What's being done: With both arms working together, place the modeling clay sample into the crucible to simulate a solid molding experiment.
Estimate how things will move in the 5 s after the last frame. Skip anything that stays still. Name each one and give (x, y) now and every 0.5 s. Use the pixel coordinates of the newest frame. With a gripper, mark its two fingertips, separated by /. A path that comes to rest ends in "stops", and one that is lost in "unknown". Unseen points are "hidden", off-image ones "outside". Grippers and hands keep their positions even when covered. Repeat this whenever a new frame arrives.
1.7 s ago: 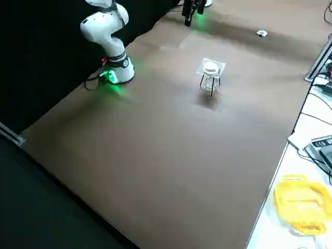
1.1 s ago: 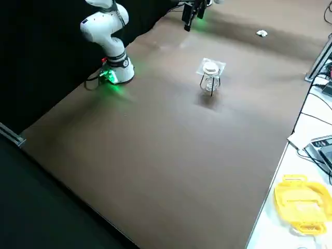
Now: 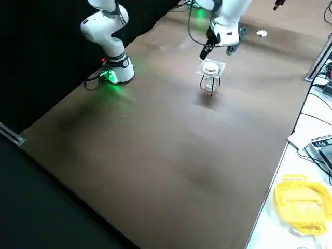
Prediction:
white modeling clay lump: (262, 33) (262, 33) (262, 33) (262, 33) (262, 33) (262, 33) (262, 33) (264, 29) (267, 26) hidden hidden
robot's left gripper: (275, 8)/(281, 4) (267, 23)/(273, 18) (257, 32)/(263, 28) (260, 33)/(264, 30) (260, 35)/(264, 32) (261, 34)/(263, 33) (262, 34)/(263, 33) (266, 31)/(267, 30) (266, 25)/(267, 24) (264, 16)/(265, 16) (258, 11)/(259, 10)
robot's right gripper: (202, 57)/(211, 44) (207, 66)/(212, 58) (207, 68)/(211, 62) (206, 69)/(209, 64) (205, 70)/(208, 65) (203, 69)/(205, 67) (204, 67)/(205, 66) (209, 58)/(209, 57) (222, 35)/(223, 35) (235, 28)/(236, 27) (235, 25)/(236, 25)

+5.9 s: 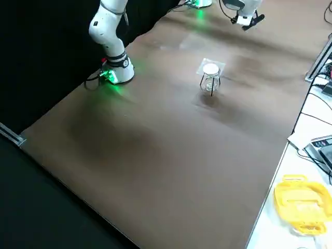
robot's left gripper: (248, 13)/(248, 12) (249, 15)/(249, 15) (249, 19)/(249, 18) (248, 19)/(249, 19) (243, 20)/(245, 20) (244, 20)/(245, 19) (243, 20)/(246, 18) (243, 19)/(246, 16) (240, 16)/(244, 12) outside outside
robot's right gripper: (238, 21)/(238, 20) (237, 20)/(238, 20) (238, 22)/(238, 21) (240, 21)/(240, 20) (240, 22)/(241, 22) (240, 22)/(241, 22) (241, 22)/(242, 21) (242, 21)/(242, 21) (243, 21)/(244, 21) (241, 33)/(242, 32) (227, 48)/(227, 48)

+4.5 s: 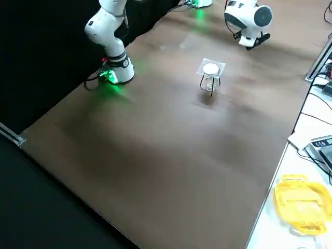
robot's right gripper: (241, 33)/(241, 33) (225, 49)/(226, 49) (211, 63)/(212, 63) (205, 68)/(205, 68) (204, 68)/(205, 67) (202, 71)/(205, 67) (202, 67)/(204, 63) (202, 67)/(205, 63) (208, 61)/(212, 53) (203, 51)/(213, 37) (206, 41)/(216, 27)

